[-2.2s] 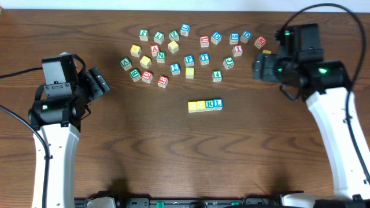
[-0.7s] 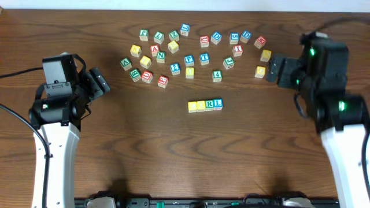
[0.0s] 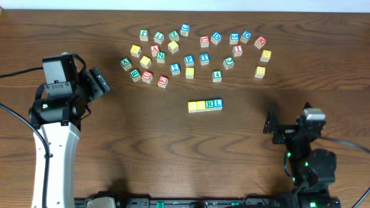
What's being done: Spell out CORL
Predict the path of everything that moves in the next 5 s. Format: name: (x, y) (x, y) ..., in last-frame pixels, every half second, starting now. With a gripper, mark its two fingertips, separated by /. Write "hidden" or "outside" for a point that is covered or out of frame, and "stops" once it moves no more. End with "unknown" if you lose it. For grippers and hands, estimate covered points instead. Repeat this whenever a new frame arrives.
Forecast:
robot's left gripper: (74, 93)/(99, 78) (74, 93)/(99, 78) (74, 93)/(99, 78) (74, 93)/(99, 78) (73, 93)/(99, 78) (65, 98)/(94, 87) (79, 121)/(106, 113) (81, 124)/(108, 116) stops
robot's right gripper: (270, 104)/(303, 103) (264, 114)/(296, 112) (260, 119)/(291, 116) stops

